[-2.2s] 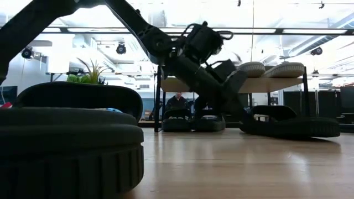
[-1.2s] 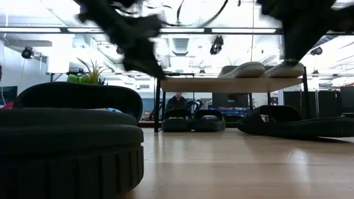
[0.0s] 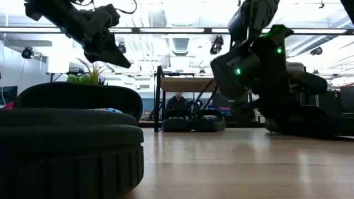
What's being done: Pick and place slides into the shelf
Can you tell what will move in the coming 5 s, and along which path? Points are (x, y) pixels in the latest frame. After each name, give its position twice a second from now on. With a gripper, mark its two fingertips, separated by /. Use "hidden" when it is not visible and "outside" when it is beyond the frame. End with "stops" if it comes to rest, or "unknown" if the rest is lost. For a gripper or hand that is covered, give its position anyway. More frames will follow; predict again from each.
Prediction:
black slide sandal: (314, 124) (314, 124) (314, 124) (314, 124) (314, 124) (314, 124) (314, 124) (306, 122) (290, 122) (284, 122) (284, 122)
robot's left gripper: (130, 66)/(130, 66) (132, 66)/(132, 66) (135, 61)/(135, 61) (137, 59)/(137, 59) (137, 62)/(137, 62) (138, 70)/(138, 70) (140, 67)/(140, 67) stops
robot's right gripper: (279, 128)/(279, 128) (258, 112)/(258, 112) outside outside outside (346, 108)/(348, 108) outside outside (314, 119)/(316, 119) (290, 106)/(292, 106) outside

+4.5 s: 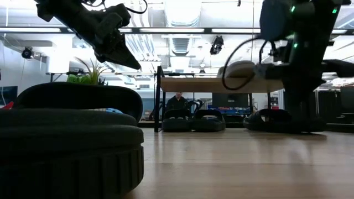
black slide sandal: (284, 122) (284, 122) (284, 122) (276, 122) (270, 122) stops
robot's left gripper: (140, 67)/(140, 67) (140, 67)/(140, 67) (139, 68)/(139, 68) (139, 68)/(139, 68) (139, 68)/(139, 68) (143, 60)/(143, 60) (148, 47)/(148, 47) (135, 61)/(135, 61) (130, 76)/(130, 76) (159, 82)/(159, 82) (132, 96)/(132, 96)
robot's right gripper: (290, 106)/(292, 106) outside (338, 131)/(341, 131) (309, 127)/(311, 127) (310, 125)/(312, 125) (277, 56)/(279, 58) (236, 18)/(237, 19) (228, 48)/(229, 48) (215, 83)/(216, 84) (230, 105)/(231, 105) (228, 109)/(229, 109)

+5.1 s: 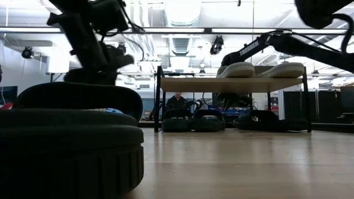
black slide sandal: (67, 140) (67, 140) (67, 140) (67, 140) (67, 140) (67, 140) (67, 140) (67, 140) (78, 140) (95, 140) (112, 139)
robot's left gripper: (117, 103)/(117, 103) (96, 119)/(96, 119) (92, 122)/(92, 122) (108, 117)/(108, 117) (165, 79)/(165, 79) (168, 77)/(168, 77) (70, 57)/(70, 57) outside (57, 152)/(57, 152) (133, 128)/(133, 128) (32, 82)/(20, 69)
robot's right gripper: (224, 110)/(225, 110) (226, 117)/(227, 118) (243, 125)/(243, 125) (242, 101)/(243, 101) (239, 62)/(240, 62) (248, 46)/(249, 46) outside/(275, 1) outside outside outside (206, 0)/(253, 45)

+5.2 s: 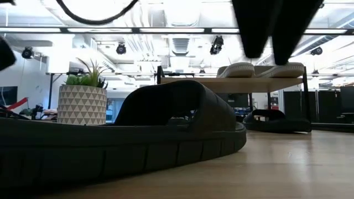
black slide sandal: (119, 139) (119, 139) (144, 120) (204, 123) (230, 122) (252, 121) (258, 122) stops
robot's left gripper: outside outside (2, 148)/outside (99, 131)/(95, 124) (106, 114)/(103, 101) (117, 109)/(117, 96) (132, 108)/(134, 96) (179, 66)/(184, 50) (195, 69)/(196, 64) (191, 105)/(191, 103) (218, 125)/(219, 122)
robot's right gripper: (253, 55)/(279, 62) (138, 23)/(195, 57) (206, 98)/(229, 90) (233, 124)/(241, 113) (257, 106)/(264, 97) (254, 107)/(246, 90) (243, 75)/(240, 62) outside outside outside (305, 114)/(305, 114)

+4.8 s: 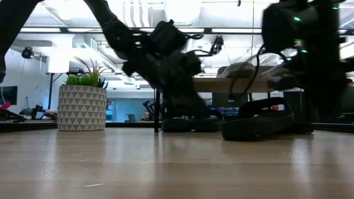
black slide sandal: (279, 123) (279, 123) (279, 123) (275, 123) (272, 122) (269, 122) (270, 122) (273, 122) stops
black slide sandal: (258, 121) (258, 122) (258, 121) (254, 122) (249, 123) (246, 124) stops
white slide sandal: (236, 70) (236, 70) (235, 70) (232, 71) (229, 71) (226, 71) (227, 71) (228, 72) (222, 73) stops
white slide sandal: (280, 70) (280, 70) (280, 70) (278, 70) (277, 70) (275, 70) (275, 70) (275, 70) (269, 72) hidden hidden
robot's left gripper: (208, 116)/(208, 113) (222, 125)/(223, 123) (222, 125)/(223, 122) (222, 125)/(222, 122) (219, 106)/(220, 103) (212, 102)/(214, 99) (224, 109)/(226, 107) (225, 97)/(228, 94) (201, 67)/(202, 64) (183, 30)/(185, 26) (127, 48)/(128, 46)
robot's right gripper: (326, 117)/(327, 117) (300, 114)/(300, 114) (296, 121)/(296, 121) (261, 114)/(262, 114) (305, 106)/(305, 106) (313, 70)/(313, 70) (341, 57)/(341, 57) (340, 60)/(340, 60) (337, 76)/(337, 76) (317, 119)/(317, 119) (237, 137)/(237, 137)

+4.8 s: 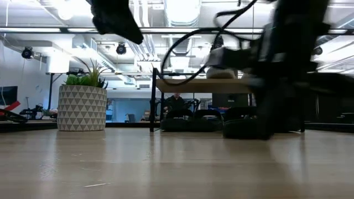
robot's left gripper: (142, 42)/(143, 40) (111, 41)/(111, 38) (101, 52)/(101, 50) (101, 58)/(100, 56) (104, 55)/(104, 53) (107, 55)/(106, 53) (113, 55)/(112, 52) (153, 30)/(153, 26) outside (172, 16)/(174, 12) (199, 64)/(201, 60)
robot's right gripper: (261, 136)/(261, 136) (244, 131)/(244, 131) (254, 123)/(254, 123) (241, 121)/(241, 121) (249, 126)/(249, 126) (248, 127)/(248, 127) (304, 87)/(304, 87) outside (280, 2)/(281, 2) (241, 20)/(243, 22) (220, 73)/(221, 74)

